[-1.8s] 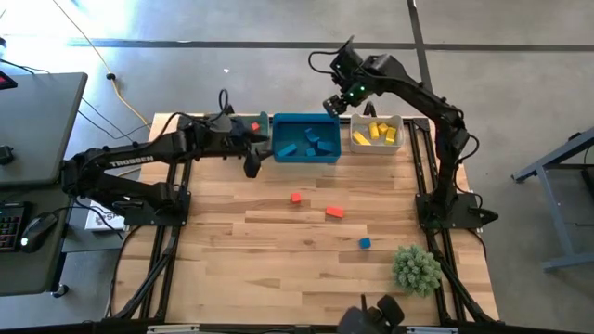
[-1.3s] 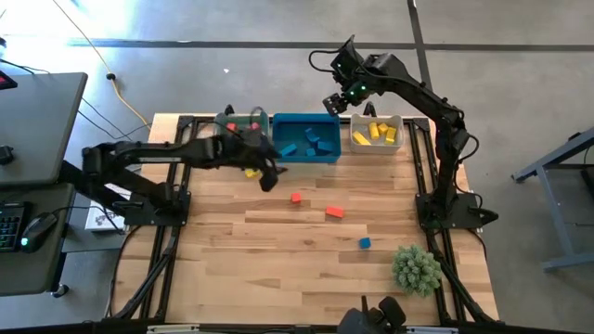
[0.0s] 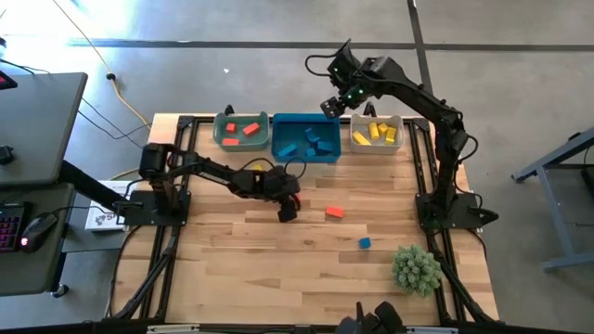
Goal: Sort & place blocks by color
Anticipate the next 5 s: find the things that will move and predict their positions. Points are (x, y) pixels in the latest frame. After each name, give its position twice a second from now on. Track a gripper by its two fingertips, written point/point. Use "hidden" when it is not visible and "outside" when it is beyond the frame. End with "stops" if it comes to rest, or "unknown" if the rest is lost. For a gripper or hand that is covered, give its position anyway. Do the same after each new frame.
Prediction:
robot's left gripper: (295, 190)/(298, 202) (297, 192)/(300, 203) (296, 195)/(297, 201) (288, 162)/(290, 167) (254, 127)/(259, 130) (236, 122)/(241, 124) (232, 121)/(239, 125) (233, 123)/(242, 128) (243, 133)/(251, 138) (255, 147)/(263, 152) (261, 164)/(268, 170)
robot's right gripper: (334, 111)/(345, 104) (335, 110)/(347, 104) (336, 111)/(346, 103) (336, 111)/(345, 102) (325, 108)/(332, 98) (323, 106)/(331, 96) (319, 102)/(328, 93) (317, 101)/(326, 92) (320, 115)/(326, 104) (335, 131)/(339, 121) (347, 173)/(351, 163)

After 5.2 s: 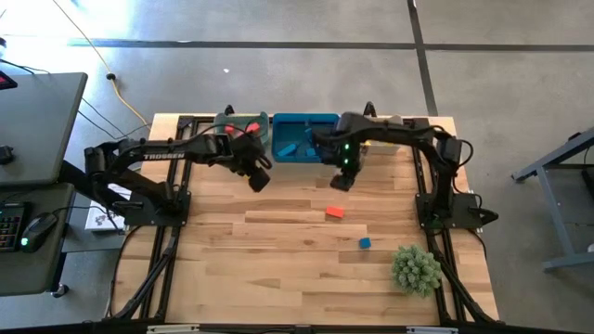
red rectangular block: (334, 212) (334, 212) (334, 212) (334, 212) (336, 212) (336, 211) (330, 196) (314, 163) (302, 146) (297, 148) (293, 150)
robot's left gripper: (259, 169)/(265, 176) (255, 179)/(259, 189) (254, 182)/(258, 193) (254, 180)/(258, 190) (254, 177)/(258, 187) (254, 174)/(259, 184) (253, 165)/(260, 172) (269, 147)/(276, 151) (274, 126)/(281, 126) (279, 131)/(286, 131) (286, 146)/(293, 147)
robot's right gripper: (348, 189)/(353, 179) (332, 216)/(337, 205) (328, 215)/(332, 203) (331, 218)/(335, 206) (336, 218)/(340, 207) (339, 217)/(341, 212) (335, 202)/(336, 197) (317, 171)/(319, 166) (302, 135)/(304, 130) (304, 142)/(305, 136) (302, 155)/(303, 150)

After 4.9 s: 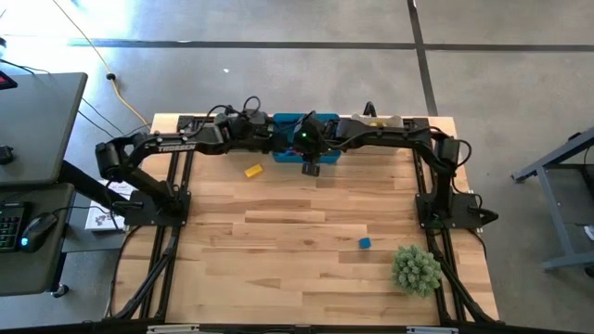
robot's left gripper: (285, 144)/(292, 144) (290, 151)/(297, 151) (294, 150)/(301, 150) (295, 150)/(300, 150) (296, 151)/(300, 151) (296, 151)/(300, 151) (296, 151)/(300, 152) (297, 151)/(301, 152) (294, 154)/(300, 155) (293, 156)/(299, 157) (288, 145)/(293, 148)

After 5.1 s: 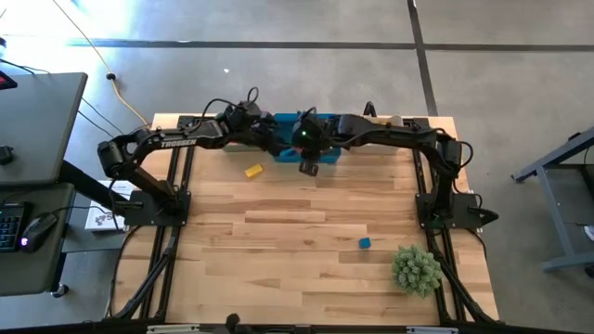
red rectangular block: (299, 148) (290, 119) (288, 109) (285, 102) (279, 107) (277, 111) (276, 113) (273, 113) (265, 112) (252, 113) (244, 117)
robot's left gripper: (287, 143)/(292, 146) (282, 132)/(286, 136) (283, 117)/(285, 122) (281, 101)/(281, 110) (280, 102)/(279, 112) (281, 104)/(278, 116) (283, 108)/(282, 118) (282, 112)/(281, 117) (276, 112)/(276, 117) (251, 109)/(254, 114) (245, 115)/(249, 119)
robot's right gripper: (302, 152)/(304, 147) (292, 126)/(293, 120) (292, 117)/(293, 112) (286, 111)/(287, 107) (281, 116)/(282, 112) (277, 122)/(279, 118) (275, 124)/(277, 120) (275, 125)/(278, 120) (282, 138)/(290, 130) (297, 163)/(309, 155) (316, 195)/(330, 187)

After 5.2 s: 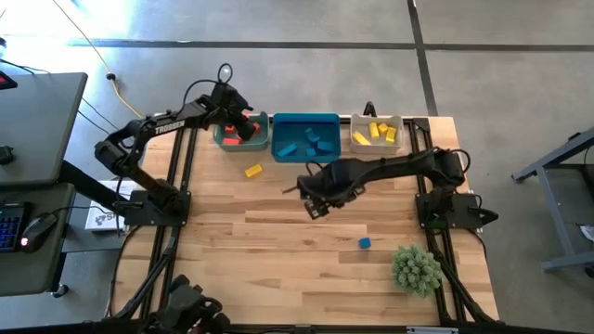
small blue cube: (365, 243) (365, 243) (365, 243) (365, 243) hidden hidden hidden hidden (311, 122) (314, 135) (314, 137)
robot's left gripper: (245, 116)/(250, 121) (244, 119)/(249, 124) (243, 117)/(251, 125) (243, 117)/(251, 125) (243, 117)/(251, 125) (243, 117)/(251, 125) (244, 110)/(252, 118) (247, 111)/(255, 119) (248, 132)/(256, 140) (247, 150)/(255, 157) (246, 165)/(254, 172)
robot's right gripper: (324, 209)/(339, 201) (339, 233)/(355, 227) (351, 238)/(367, 232) (357, 237)/(373, 232) (358, 245)/(371, 242) (358, 248)/(369, 246) (345, 236)/(351, 235) (316, 170)/(321, 167) (309, 122)/(313, 119) (316, 139)/(319, 135) (312, 139)/(319, 131)

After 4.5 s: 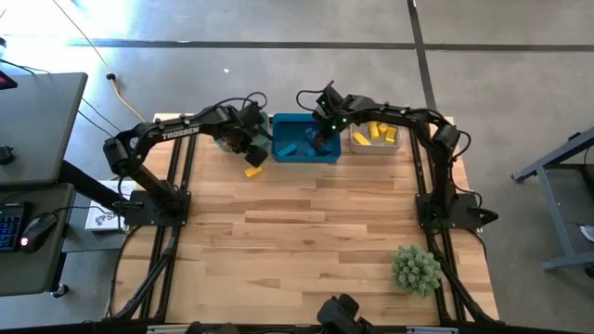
yellow rectangular block: (253, 171) hidden hidden hidden hidden (254, 170) hidden (254, 163) (257, 168) (255, 183) (256, 189)
robot's left gripper: (247, 150)/(255, 157) (246, 165)/(254, 172) (247, 163)/(255, 171) (246, 167)/(252, 176) (247, 171)/(250, 177) (247, 171)/(249, 175) (249, 164)/(252, 170) (247, 164)/(250, 169) (252, 170)/(253, 174) (251, 186)/(250, 189) (251, 193)/(250, 196)
robot's right gripper: (316, 139)/(319, 135) (312, 139)/(319, 131) (308, 126)/(315, 118) (304, 120)/(313, 112) (297, 133)/(305, 124) (297, 144)/(304, 135) (297, 148)/(304, 138) (298, 148)/(305, 138) (292, 159)/(296, 149) (279, 187)/(275, 173) (270, 194)/(264, 179)

